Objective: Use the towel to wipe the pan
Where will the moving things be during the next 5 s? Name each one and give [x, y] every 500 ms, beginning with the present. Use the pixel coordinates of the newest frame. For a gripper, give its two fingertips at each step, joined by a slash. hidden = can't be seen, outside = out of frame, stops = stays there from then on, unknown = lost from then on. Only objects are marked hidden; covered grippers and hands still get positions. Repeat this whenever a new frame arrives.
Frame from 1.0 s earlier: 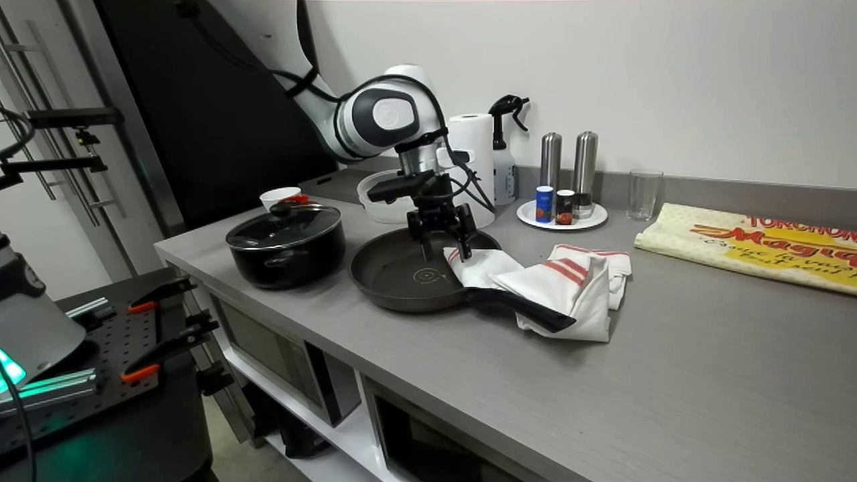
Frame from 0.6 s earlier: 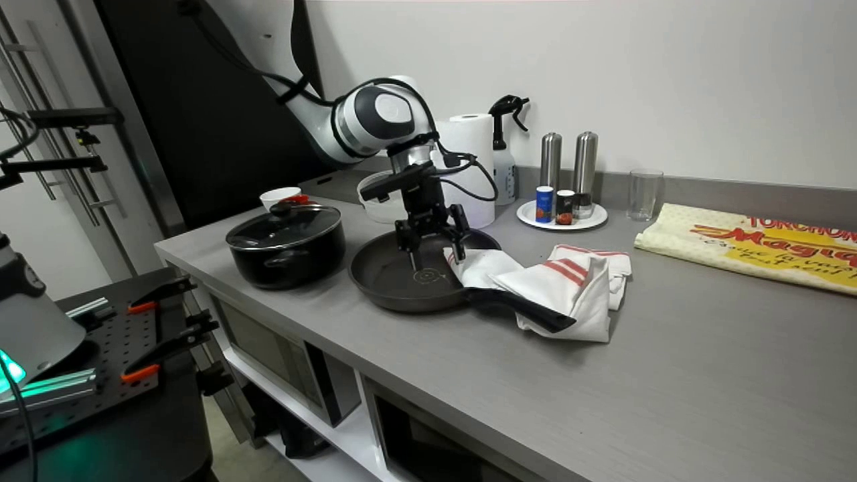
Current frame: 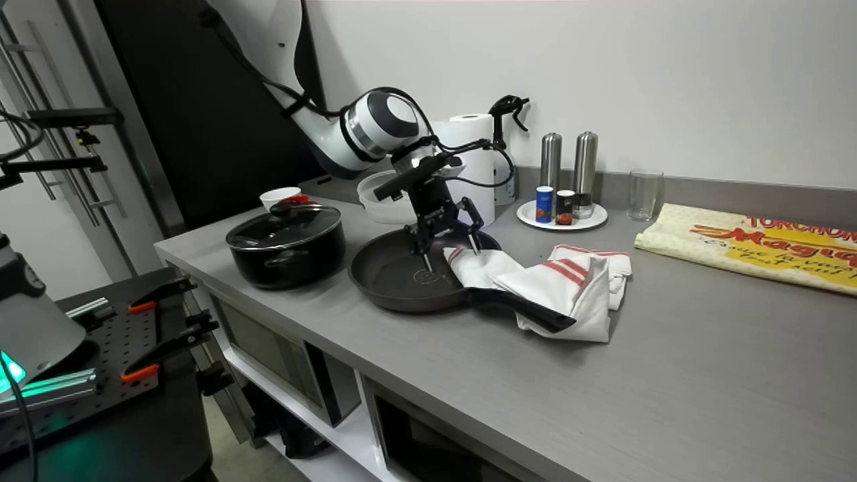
white towel with red stripes: [553, 288] [553, 288] [554, 288] [554, 288] [553, 287] [549, 282] [547, 277] [556, 282] [569, 299] [574, 313] [574, 315]
gripper: [478, 254]/[438, 271] [483, 269]/[442, 288] [482, 272]/[450, 288] [474, 280]/[465, 285] [471, 281]/[470, 282] [485, 254]/[484, 254] [509, 233]/[508, 233] [528, 245]/[527, 244] [538, 288]/[537, 287] [545, 303]/[544, 302] [548, 297]/[546, 294]

